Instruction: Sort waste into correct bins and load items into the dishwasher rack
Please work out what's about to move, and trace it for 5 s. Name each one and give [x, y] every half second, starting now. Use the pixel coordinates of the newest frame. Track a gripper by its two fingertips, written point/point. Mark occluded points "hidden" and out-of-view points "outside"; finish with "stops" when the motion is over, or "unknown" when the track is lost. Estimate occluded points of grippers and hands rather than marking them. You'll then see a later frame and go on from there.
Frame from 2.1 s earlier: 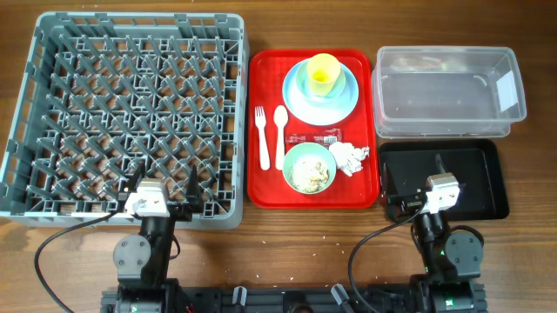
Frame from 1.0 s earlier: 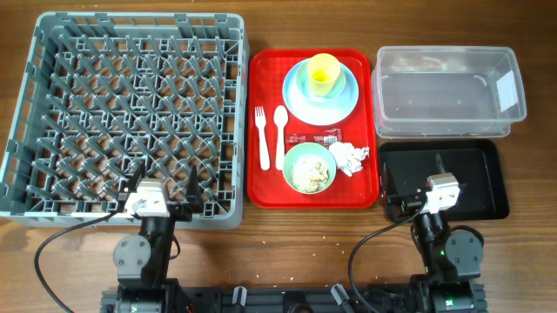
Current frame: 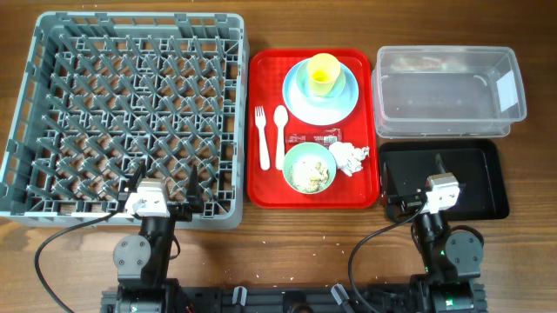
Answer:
white plastic spoon: [280, 136] [280, 136] [280, 136] [280, 136] [277, 133] [259, 113] [230, 123] stops
robot's left gripper: [146, 164]/[193, 166] [145, 157]/[194, 168] [217, 114]/[219, 114] [281, 129]/[291, 129] [282, 137]/[292, 137] [267, 104]/[267, 104] [228, 120]/[228, 120] [215, 122]/[234, 123] [219, 113]/[236, 112] [261, 156]/[280, 158] [267, 162]/[287, 164]

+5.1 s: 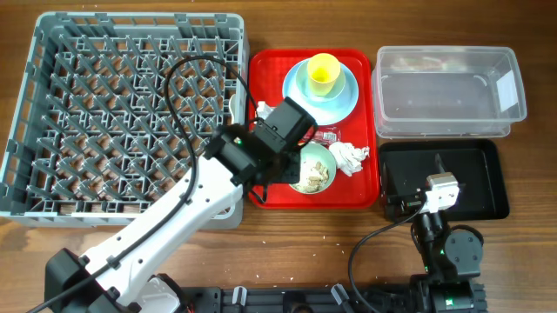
robot's left gripper: [271, 164]/[291, 165] [276, 175]/[296, 177] [278, 181]/[298, 183] [276, 182]/[297, 184] [276, 181]/[298, 184] [273, 177]/[295, 179] [273, 146]/[281, 145] [259, 140]/[270, 138] [270, 139]/[270, 139] [232, 106]/[233, 106] [205, 115]/[205, 115]

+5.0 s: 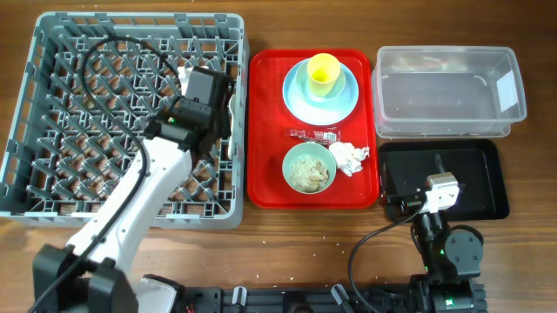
robot's left gripper: [205, 115]/[205, 115] [210, 122]/[226, 123] [240, 116]/[246, 117] [320, 161]/[328, 164] [256, 124]/[280, 126] [152, 127]/[198, 110] stops
robot's right gripper: [386, 164]/[434, 156] [386, 164]/[434, 156] [386, 164]/[434, 156] [386, 164]/[434, 156] [386, 164]/[434, 156] [386, 164]/[434, 156] [386, 164]/[434, 156] [375, 171]/[420, 153] [377, 130]/[415, 127] [314, 166]/[340, 161] [281, 181]/[288, 177]

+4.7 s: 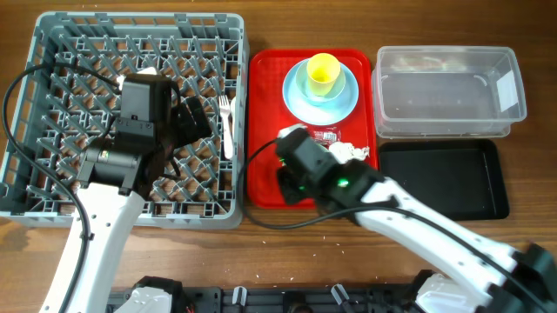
green bowl: [309, 168] [311, 171] [312, 173] [312, 175] [330, 170] [400, 167] [447, 165] [449, 155] [445, 155] [443, 149] [372, 150]
rice and food scraps: hidden hidden hidden hidden hidden hidden [449, 178] [444, 187] [441, 186] stops
robot's right gripper: [281, 177]/[296, 171] [284, 181]/[287, 180] [291, 188]/[292, 188] [288, 190]/[291, 188] [297, 183]/[298, 183] [393, 157]/[394, 157] [439, 150]/[439, 150] [463, 147]/[463, 147] [461, 147]/[461, 147] [462, 147]/[462, 147] [386, 125]/[386, 125]

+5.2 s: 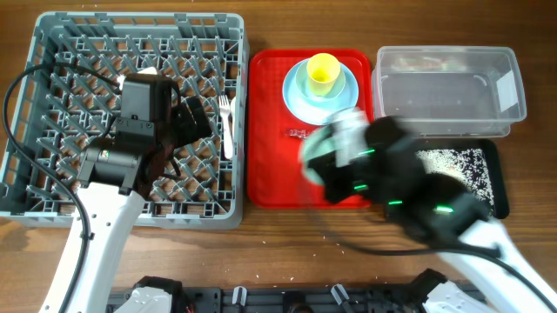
green bowl: [325, 154] [289, 157] [306, 168] stops
crumpled white napkin: hidden [349, 157] [349, 157] [349, 157] [349, 157] [349, 157] [349, 159] [396, 117] [455, 107] stops
robot's right gripper: [304, 165]/[305, 165] [263, 173]/[263, 173] [286, 177]/[297, 172] [331, 137]/[364, 134] [331, 138]/[367, 133] [334, 131]/[370, 126] [331, 156]/[353, 154] [433, 75]/[435, 75] [446, 76]/[489, 94] [374, 84]/[411, 86] [336, 156]/[336, 156]

